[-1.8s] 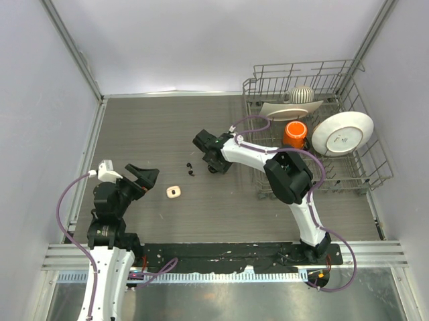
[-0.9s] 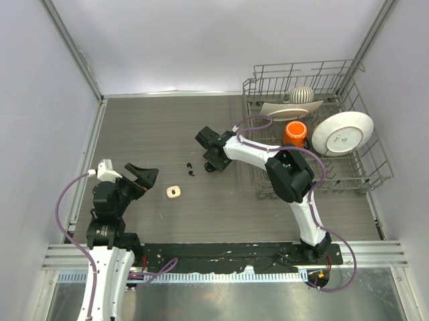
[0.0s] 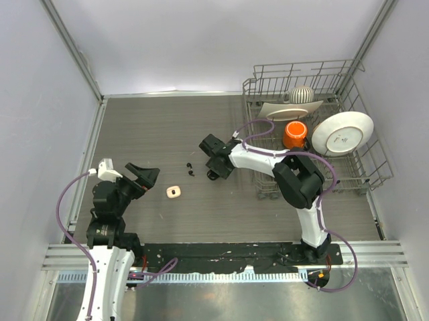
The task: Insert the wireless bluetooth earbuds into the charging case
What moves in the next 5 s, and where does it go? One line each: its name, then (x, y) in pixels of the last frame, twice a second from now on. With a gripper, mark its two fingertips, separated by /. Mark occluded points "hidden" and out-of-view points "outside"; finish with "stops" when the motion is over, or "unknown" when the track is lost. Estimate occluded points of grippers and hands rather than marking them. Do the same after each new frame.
black charging case: (212, 175) (211, 175) (210, 175) (211, 175) (211, 176) (204, 155) (194, 149) (191, 146) (190, 146) (190, 146) (189, 151)
robot's left gripper: (144, 179)/(157, 168) (144, 180)/(157, 169) (143, 182)/(158, 170) (143, 182)/(158, 170) (146, 168)/(160, 166) (154, 162)/(166, 168) (168, 155)/(179, 162) (174, 156)/(188, 158) (181, 153)/(195, 154) (188, 147)/(198, 149) (192, 145)/(195, 146)
robot's right gripper: (213, 170)/(222, 176) (211, 170)/(220, 177) (208, 170)/(221, 179) (210, 170)/(222, 180) (212, 172)/(221, 179) (205, 151)/(212, 161) (191, 143)/(197, 153) (191, 139)/(197, 150) stops

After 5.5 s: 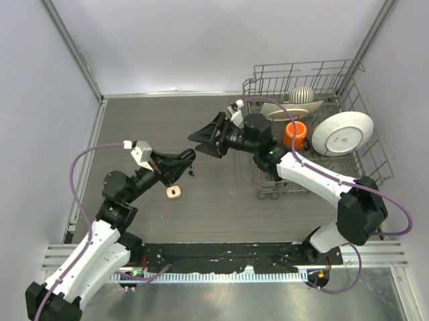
black charging case: (188, 155) (190, 160) (190, 160) (192, 161) (191, 161) (190, 161) (188, 160) (181, 167) (177, 173) (180, 173) (181, 173)
robot's left gripper: (187, 156)/(191, 160) (189, 161)/(192, 165) (189, 160)/(193, 165) (192, 161)/(195, 165) (193, 161)/(196, 165) (191, 158)/(195, 165) (189, 159)/(192, 164) (185, 166)/(189, 171) (176, 171)/(180, 177) (181, 171)/(185, 177) (183, 172)/(186, 178)
robot's right gripper: (189, 138)/(196, 148) (194, 151)/(198, 159) (195, 157)/(201, 167) (190, 157)/(194, 167) (191, 158)/(193, 167) (190, 158)/(191, 168) (189, 155)/(188, 166) (187, 157)/(193, 164) (195, 170)/(204, 162) (187, 178)/(198, 167) (186, 177)/(197, 167)

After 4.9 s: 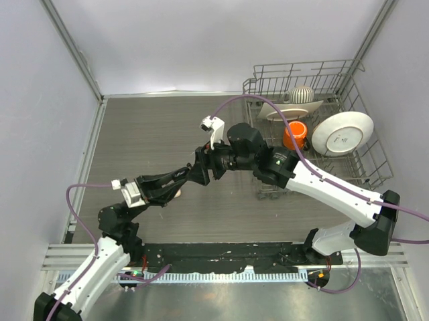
black charging case: (181, 173) (180, 173) (184, 176) (183, 176) (178, 176) (174, 177) (172, 177) stops
black earbud: (189, 165) (189, 165) (189, 165) (189, 165) (189, 165) (189, 165) (189, 165) (189, 165) (189, 165) (191, 167) (197, 169)
robot's left gripper: (182, 172)/(186, 178) (183, 172)/(186, 178) (186, 175)/(189, 182) (186, 177)/(189, 183) (180, 177)/(183, 184) (176, 176)/(180, 183) (174, 177)/(177, 184) stops
robot's right gripper: (187, 177)/(197, 167) (184, 176)/(196, 167) (183, 167)/(194, 160) (182, 158)/(193, 152) (202, 140)/(220, 138) (194, 158)/(208, 154) (186, 167)/(198, 162) (186, 164)/(196, 160) (187, 167)/(195, 162) (189, 166)/(195, 163) (191, 165)/(195, 163)

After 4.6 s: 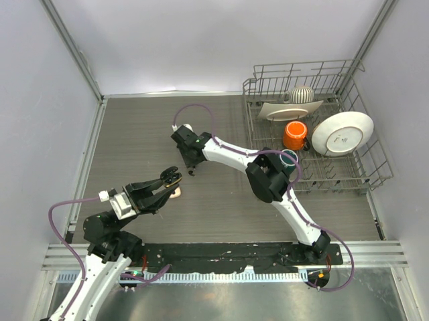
black earbud: (192, 167) (198, 169) (208, 175) (211, 177) (212, 177) (213, 177) hidden (195, 150) (178, 163) hidden hidden
robot's right gripper: (190, 165)/(194, 163) (193, 165)/(197, 164) (208, 174)/(211, 172) (207, 175)/(213, 172) (209, 175)/(215, 173) (210, 175)/(214, 174) (216, 165)/(221, 163) (199, 145)/(204, 142) (175, 164)/(179, 159) (168, 168)/(172, 163) (170, 165)/(174, 160)

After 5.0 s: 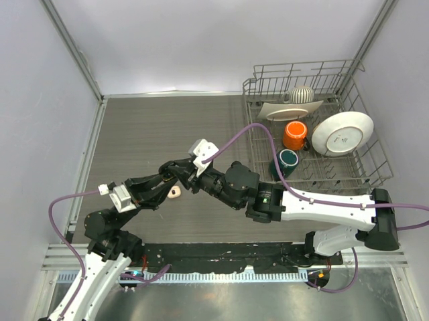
robot's right gripper: (170, 165)/(174, 160) (171, 166)/(175, 161) (175, 169)/(179, 163) (174, 169)/(178, 164) (173, 169)/(177, 164) (172, 170)/(176, 164) (170, 175)/(176, 164) (171, 180)/(184, 159) (191, 144)/(215, 128) (208, 120)/(231, 119) (204, 148)/(225, 145)

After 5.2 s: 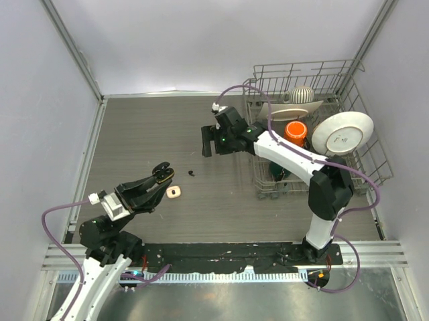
black earbud: (191, 173) (191, 173) (191, 173) (191, 173) (191, 173) (191, 173) (192, 174) (193, 174) (200, 177) hidden (205, 141)
robot's right gripper: (204, 154)/(223, 151) (200, 164)/(214, 158) (192, 173)/(204, 168) (188, 172)/(197, 168) (187, 173)/(195, 170) (189, 173)/(195, 170) (190, 173)/(195, 171) (191, 172)/(195, 170) (198, 173)/(203, 172) (202, 148)/(206, 148) (207, 135)/(211, 135)

